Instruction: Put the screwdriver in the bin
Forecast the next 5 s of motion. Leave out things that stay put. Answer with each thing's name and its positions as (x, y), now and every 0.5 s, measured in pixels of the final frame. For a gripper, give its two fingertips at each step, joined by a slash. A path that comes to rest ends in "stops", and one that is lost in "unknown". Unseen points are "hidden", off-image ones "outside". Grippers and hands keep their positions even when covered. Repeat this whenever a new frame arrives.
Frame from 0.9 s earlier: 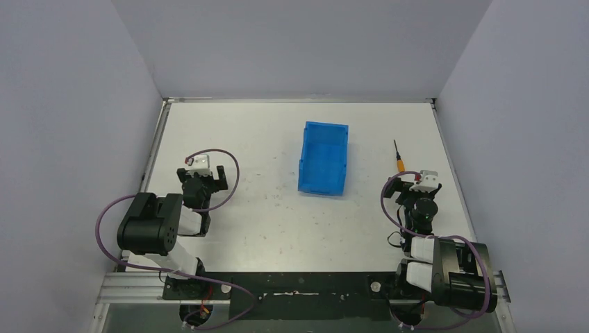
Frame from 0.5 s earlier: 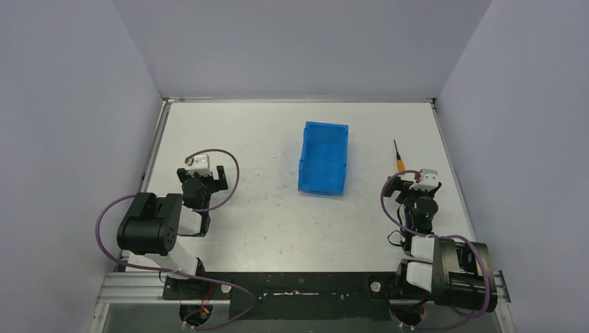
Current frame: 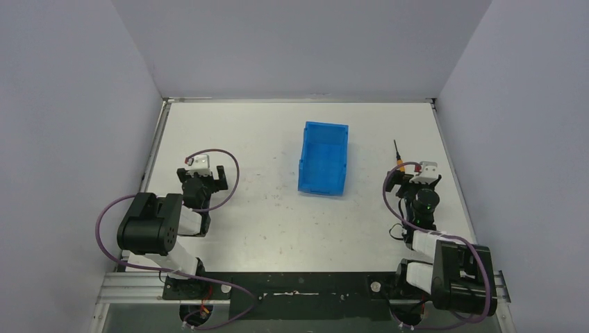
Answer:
orange-handled screwdriver: (399, 157) (399, 157) (399, 157) (399, 157) (399, 157) (399, 157) (399, 157) (399, 158) (405, 142) (391, 122) (349, 104)
right gripper: (387, 188)/(429, 189) (398, 156)/(442, 158) (401, 144)/(441, 146) (397, 147)/(431, 148) (393, 153)/(423, 154) (392, 159)/(416, 160) (395, 161)/(407, 161) (397, 161)/(405, 161) (403, 145)/(411, 145) (388, 128)/(397, 128) (347, 114)/(356, 114)

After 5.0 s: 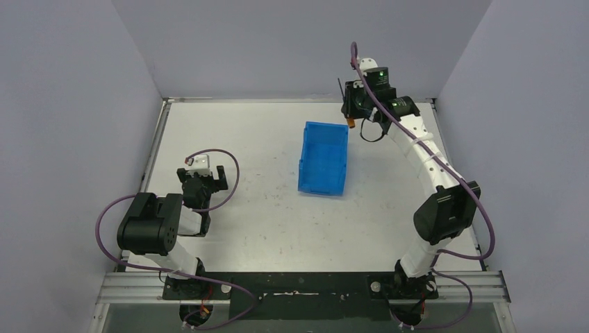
orange-handled screwdriver: (346, 103) (324, 106) (322, 128) (323, 142) (323, 150) (323, 157) (321, 161) stops
right gripper: (344, 113)/(353, 113) (323, 117)/(332, 116) (321, 137)/(330, 135) (321, 150)/(329, 148) (321, 157)/(329, 155) (320, 161)/(330, 159) (316, 158)/(333, 156) (312, 148)/(341, 144) (334, 126)/(378, 120) (386, 123)/(432, 124) (403, 128)/(450, 130)

